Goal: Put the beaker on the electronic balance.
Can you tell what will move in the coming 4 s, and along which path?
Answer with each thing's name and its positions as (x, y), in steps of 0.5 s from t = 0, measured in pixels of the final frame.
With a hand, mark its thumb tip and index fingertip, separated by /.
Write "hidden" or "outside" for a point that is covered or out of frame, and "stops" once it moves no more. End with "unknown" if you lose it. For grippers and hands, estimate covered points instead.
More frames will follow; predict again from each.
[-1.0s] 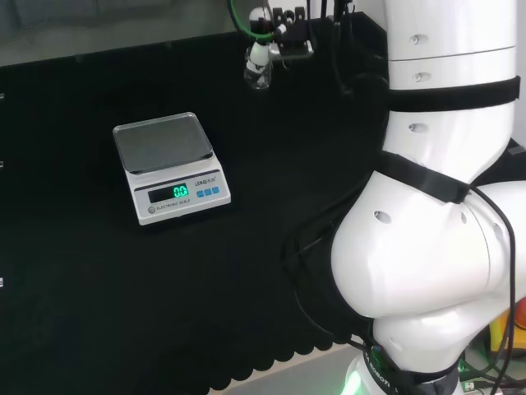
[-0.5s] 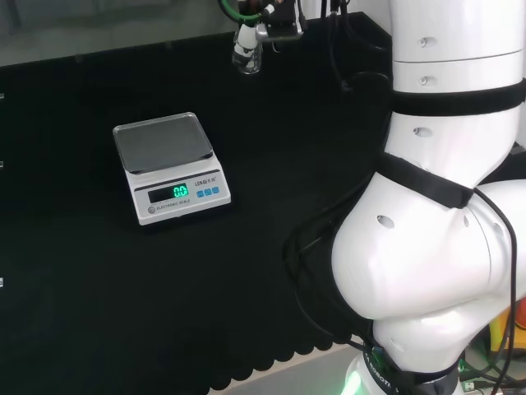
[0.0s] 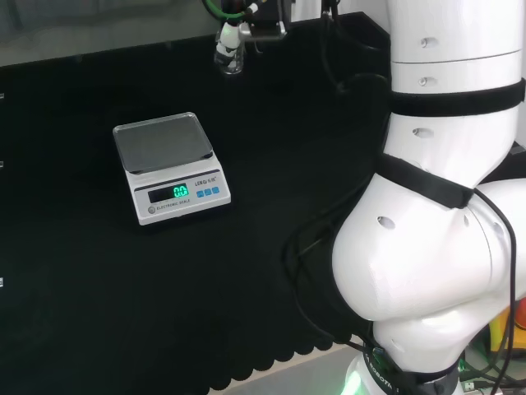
clear glass beaker: (230, 51) (207, 65) (185, 79) (169, 97) (162, 113) (159, 123) (158, 130) (155, 129) (153, 128)
five-fingered robot hand: (223, 64)/(238, 45) (200, 77)/(215, 59) (178, 91)/(192, 72) (163, 107)/(177, 90) (155, 123)/(168, 105) (152, 132)/(166, 114) (149, 139)/(165, 120) (139, 131)/(170, 115) (125, 121)/(170, 95)

